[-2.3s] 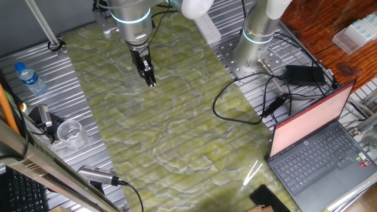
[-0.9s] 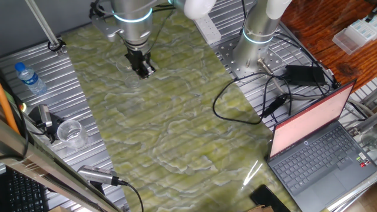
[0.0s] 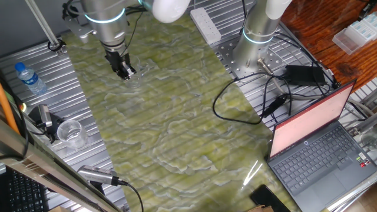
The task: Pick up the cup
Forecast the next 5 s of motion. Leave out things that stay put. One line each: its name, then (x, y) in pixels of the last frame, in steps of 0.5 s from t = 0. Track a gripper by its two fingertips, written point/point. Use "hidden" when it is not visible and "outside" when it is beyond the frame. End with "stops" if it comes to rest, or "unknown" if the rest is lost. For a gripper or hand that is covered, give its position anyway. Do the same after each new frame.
gripper: (125, 80)/(125, 80) (128, 78)/(128, 78) (129, 68)/(129, 68) (132, 63)/(131, 62) (136, 65)/(129, 58) (138, 67)/(126, 55) (138, 68)/(126, 50) (138, 64)/(126, 46) (136, 65)/(124, 47) (134, 67)/(123, 49) (133, 69)/(122, 51)

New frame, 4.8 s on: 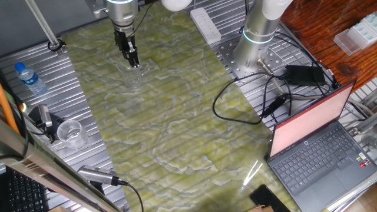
gripper: (134, 68)/(123, 51) (133, 69)/(122, 51) (133, 69)/(122, 51) (133, 68)/(122, 52) (133, 68)/(122, 52) (133, 68)/(122, 52) (133, 68)/(121, 53) (133, 69)/(121, 54) (134, 71)/(122, 56) (135, 72)/(122, 57) (136, 75)/(124, 59)

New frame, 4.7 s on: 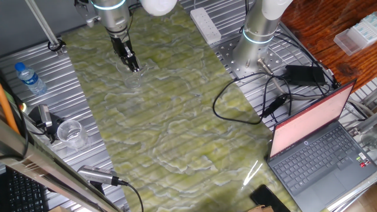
clear plastic cup with handle: (131, 72) (131, 72) (131, 72) (131, 72) (131, 72) (132, 71) (134, 70) (136, 68) stops
gripper: (135, 74)/(122, 58) (137, 76)/(124, 60) (137, 76)/(124, 61) (137, 77)/(124, 62) (136, 76)/(125, 64) (136, 75)/(125, 63) (138, 74)/(127, 61) (141, 72)/(130, 59) (143, 73)/(132, 59) stops

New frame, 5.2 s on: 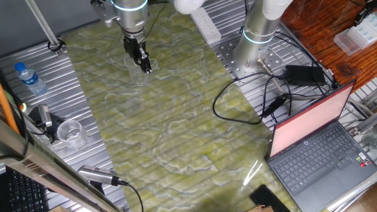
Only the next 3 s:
clear plastic cup with handle: (139, 69) (139, 68) (138, 66) (136, 59) (136, 54) stops
gripper: (144, 73)/(133, 59) (143, 73)/(133, 58) (143, 69)/(131, 54) (142, 63)/(130, 48) (142, 58)/(130, 43) stops

